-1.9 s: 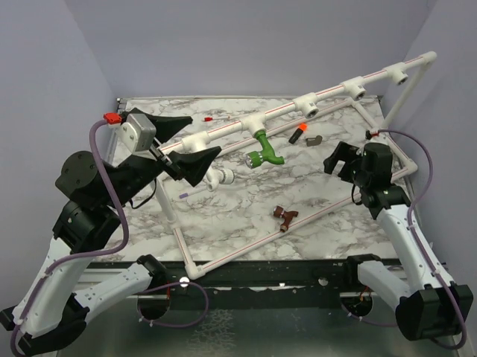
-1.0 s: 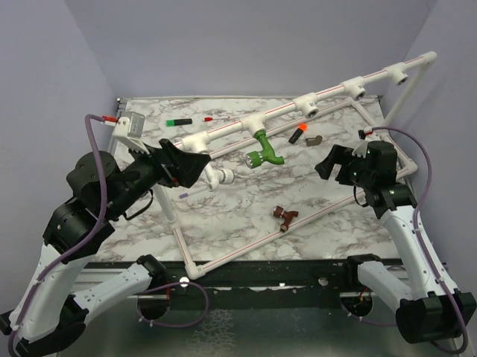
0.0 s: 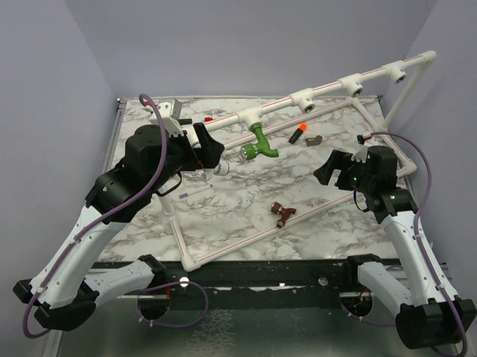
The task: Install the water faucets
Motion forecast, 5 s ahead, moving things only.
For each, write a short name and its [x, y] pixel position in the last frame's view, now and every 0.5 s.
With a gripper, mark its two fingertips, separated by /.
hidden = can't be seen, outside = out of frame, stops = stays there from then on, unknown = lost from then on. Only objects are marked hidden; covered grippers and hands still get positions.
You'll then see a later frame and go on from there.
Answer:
white pipe frame with fittings: [286, 150] [280, 140] [274, 135] [263, 135] [227, 141] [207, 146] stops
brown faucet: [282, 213] [272, 200] [268, 195] [266, 193] [264, 191] stops
robot's left gripper: [192, 146]/[222, 145] [178, 124]/[199, 120] [175, 115]/[186, 111] [160, 115]/[171, 112] [117, 127]/[130, 123] [86, 137]/[110, 129] [73, 110]/[105, 99] [128, 84]/[161, 82] [145, 73]/[175, 72] [150, 70]/[180, 70] [172, 62]/[201, 66]
robot's right gripper: [316, 172]/[339, 176] [312, 176]/[333, 179] [307, 176]/[325, 178] [289, 181]/[306, 182] [269, 179]/[288, 179] [263, 182]/[283, 180] [263, 175]/[284, 173] [262, 172]/[282, 168] [254, 180]/[273, 174] [255, 189]/[272, 184] [262, 185]/[265, 184]

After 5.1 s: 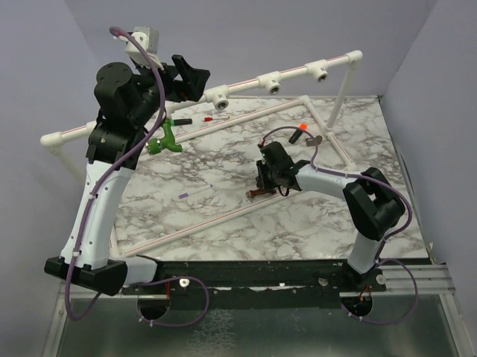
brown faucet: [262, 189] [268, 176] [279, 175] [281, 180] [276, 183] [271, 184] [269, 184] [268, 184] [266, 183] [263, 183] [261, 185]
robot's left gripper: [181, 67]/[208, 71] [244, 113]/[265, 121] [263, 156]/[285, 164] [256, 177]/[277, 178] [254, 190]/[278, 186] [251, 192]/[270, 189] [257, 194]/[272, 191] [262, 193]/[267, 192] [262, 191]/[266, 191] [253, 190]/[257, 190] [247, 194]/[251, 194]
robot's right gripper: [261, 184]/[265, 183] [265, 168]/[270, 167] [282, 172]/[287, 172] [285, 176]/[290, 175] [275, 182]/[280, 181] [272, 181]/[277, 181] [269, 182]/[273, 181] [268, 183]/[273, 182] [267, 182]/[274, 182] [266, 182]/[282, 177] [267, 194]/[277, 183]

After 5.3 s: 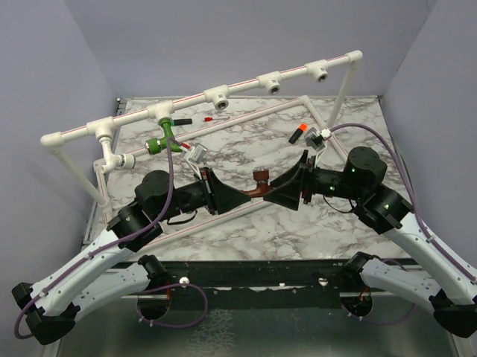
brown faucet: [259, 186] [259, 184] [259, 183] [259, 183] [260, 184] [261, 185] [270, 175] [286, 157] [305, 138] [318, 125] [340, 109]
robot's left gripper: [248, 195]/[250, 197] [248, 193]/[250, 196] [248, 191]/[249, 194] [247, 192]/[248, 195] [248, 192]/[249, 195] [248, 192]/[249, 195] [247, 189]/[252, 198] [247, 166]/[261, 180] [246, 105]/[272, 122] [214, 70]/[246, 75] [178, 65]/[210, 63]
robot's right gripper: [264, 196]/[269, 184] [262, 196]/[262, 187] [263, 196]/[261, 188] [264, 195]/[263, 190] [264, 195]/[263, 190] [264, 193]/[263, 192] [266, 192]/[265, 189] [281, 173]/[282, 170] [306, 145]/[311, 143] [323, 130]/[329, 128] [338, 116]/[343, 115]

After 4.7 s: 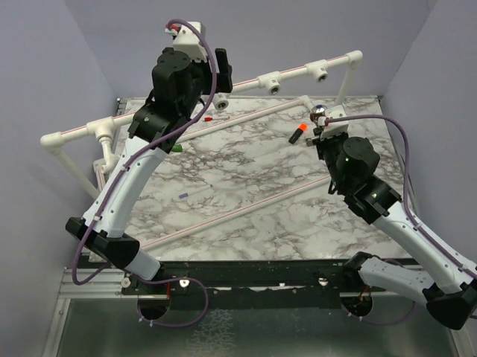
brown faucet: [320, 121] [339, 110] [340, 108] [342, 102] [334, 97] [333, 92] [333, 90] stops
robot's left gripper: [195, 65]/[228, 66] [175, 69]/[205, 67] [172, 80]/[201, 77] stops
robot's right gripper: [320, 127]/[326, 125] [338, 121]/[343, 120] [340, 114]/[345, 113] [338, 108]/[343, 107] [334, 104]/[339, 103] [332, 100]/[337, 98] [332, 96]/[338, 94] [330, 97]/[335, 94] stops

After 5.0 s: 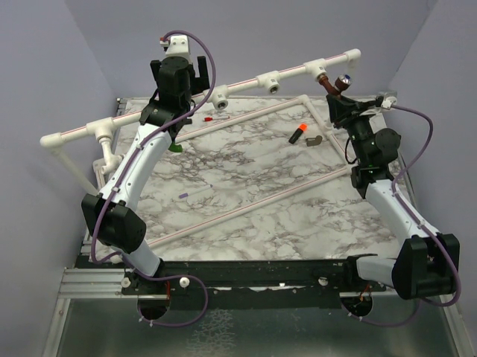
robot's right gripper: [329, 95]/[333, 94] [330, 95]/[332, 96] [329, 94]/[329, 97] [330, 94]/[328, 97] [330, 94]/[328, 97] [330, 94]/[328, 98] [329, 93]/[326, 100] [331, 91]/[326, 102] [330, 93]/[325, 105] [321, 105]/[323, 115] [329, 113]/[346, 113]

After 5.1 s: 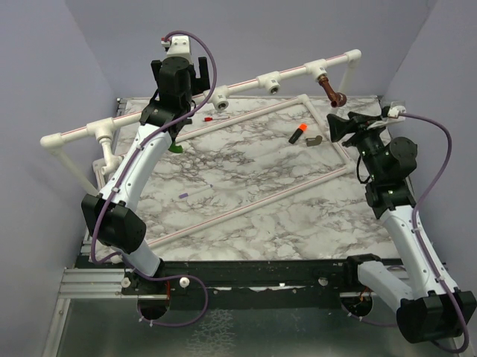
robot's right gripper: [330, 114]/[349, 112] [325, 116]/[349, 102] [325, 109]/[346, 94] [327, 98]/[346, 85] [329, 95]/[335, 91] [328, 93]/[334, 90] [330, 90]/[336, 89] [331, 88]/[335, 91] [332, 90]/[332, 94] [333, 91]/[331, 96] [331, 89]/[327, 102]

